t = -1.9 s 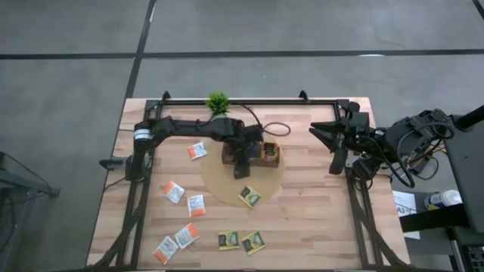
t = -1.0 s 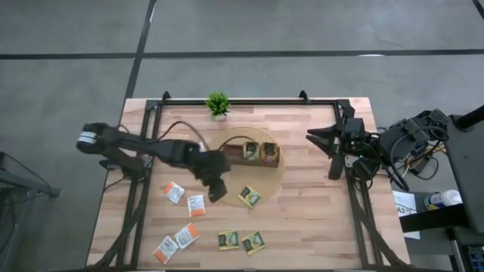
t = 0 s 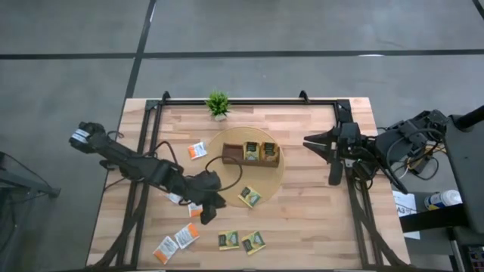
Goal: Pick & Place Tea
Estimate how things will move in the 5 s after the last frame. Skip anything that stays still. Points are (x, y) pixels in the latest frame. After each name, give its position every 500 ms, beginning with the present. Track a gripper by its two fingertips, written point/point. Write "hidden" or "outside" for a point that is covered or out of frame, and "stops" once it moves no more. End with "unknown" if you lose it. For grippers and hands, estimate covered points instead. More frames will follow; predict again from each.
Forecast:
robot's left gripper: (225, 202)/(226, 206) (229, 195)/(229, 206) (241, 194)/(239, 206) (241, 192)/(239, 203) (234, 191)/(233, 202) (223, 188)/(223, 199) (212, 176)/(213, 187) (207, 174)/(209, 185) stops
robot's right gripper: (303, 144)/(304, 140) (292, 150)/(293, 147) (295, 152)/(296, 148) (294, 152)/(296, 148) (284, 169)/(287, 161) (274, 190)/(277, 182) (261, 195)/(265, 187) (256, 203)/(261, 195) (251, 203)/(256, 195) (251, 203)/(256, 194) (252, 198)/(253, 198)

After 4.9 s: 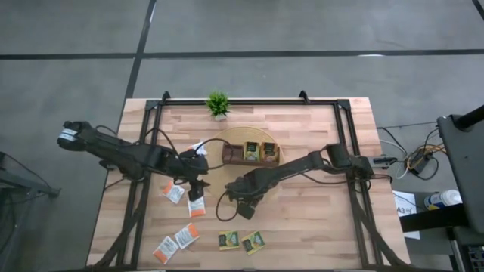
green tea packet: hidden hidden (244, 169) (243, 170) (242, 168) (241, 167) (241, 167) (241, 166) (246, 160) (251, 153) (253, 150)
robot's left gripper: (208, 174)/(210, 184) (212, 172)/(214, 183) (220, 164)/(223, 174) (224, 159)/(228, 167) (229, 162)/(234, 169) (234, 163)/(238, 170) (237, 167)/(237, 167) (236, 165)/(236, 165) (238, 153)/(238, 153) (248, 148)/(248, 148) (251, 144)/(251, 144)
robot's right gripper: (252, 199)/(253, 197) (249, 191)/(250, 191) (249, 174)/(250, 173) (249, 174)/(249, 173) (245, 171)/(245, 170) (243, 169)/(243, 169) (242, 170)/(242, 168) (245, 172)/(248, 158) (265, 163)/(268, 143) (288, 151)/(292, 133) (306, 140)/(310, 124)

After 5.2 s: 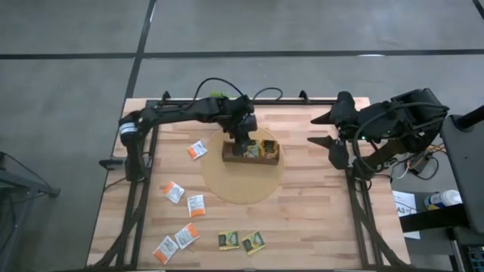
robot's left gripper: (250, 144)/(250, 144) (249, 147)/(249, 147) (248, 146)/(248, 148) (249, 142)/(249, 149) (253, 146)/(253, 153) (253, 152)/(253, 153) stops

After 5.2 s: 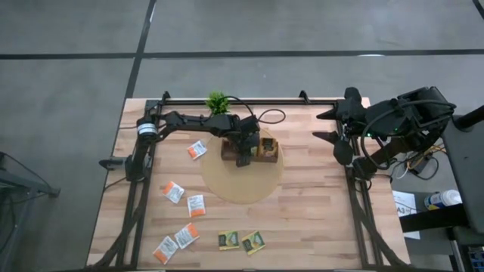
robot's left gripper: (250, 155)/(250, 155) (254, 153)/(254, 153) (253, 151)/(253, 151) (251, 159)/(251, 159) (237, 174)/(237, 174) (219, 194)/(219, 194) (211, 210)/(211, 210) (204, 217)/(203, 226) (206, 222)/(207, 232) (216, 235)/(219, 245) (218, 237)/(221, 249)
robot's right gripper: (313, 133)/(316, 118) (312, 133)/(316, 118) (312, 134)/(316, 118) (309, 137)/(313, 122) (299, 144)/(303, 129) (288, 155)/(291, 140) (282, 171)/(285, 157) (278, 176)/(281, 162) (279, 179)/(281, 164) (282, 186)/(282, 170) (286, 185)/(286, 169)

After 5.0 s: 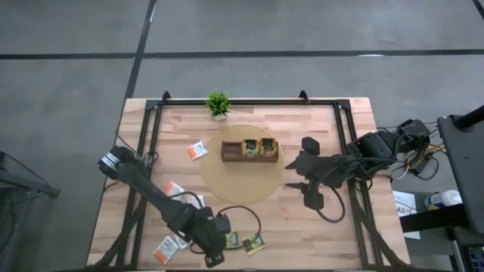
robot's left gripper: (218, 237)/(221, 249) (220, 235)/(222, 247) (222, 235)/(224, 247) (222, 233)/(223, 244) (223, 234)/(223, 238) (224, 234)/(224, 234) (222, 244)/(222, 244) (217, 251)/(217, 259) (219, 247)/(218, 259) (225, 238)/(225, 249) (225, 236)/(225, 247)
robot's right gripper: (286, 185)/(286, 169) (290, 183)/(290, 168) (292, 183)/(291, 167) (292, 182)/(291, 167) (292, 182)/(291, 167) (292, 182)/(292, 167) (292, 182)/(292, 167) (293, 182)/(292, 166) (295, 181)/(294, 166) stops

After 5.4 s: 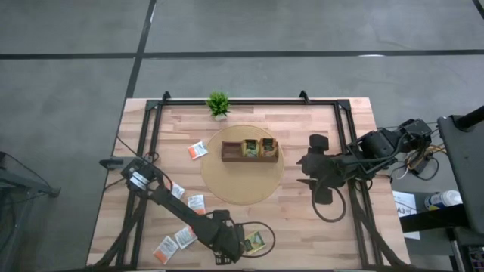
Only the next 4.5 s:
green tea packet: hidden hidden hidden (262, 174) (270, 156) (276, 157) (279, 157) stops
robot's left gripper: (226, 239)/(226, 239) (226, 227)/(226, 227) (244, 200)/(244, 200) (258, 169)/(258, 169) (265, 151)/(265, 151) (273, 152)/(273, 152) (276, 154)/(276, 154) (277, 153)/(277, 153) (278, 154)/(278, 159) (261, 140)/(265, 157)
robot's right gripper: (298, 180)/(297, 164) (297, 180)/(297, 164) (294, 170)/(298, 157) (292, 161)/(300, 152) (286, 159)/(296, 150) (282, 156)/(293, 148) (282, 152)/(291, 146) (284, 151)/(287, 149) (286, 150)/(286, 150) (287, 155)/(287, 155)

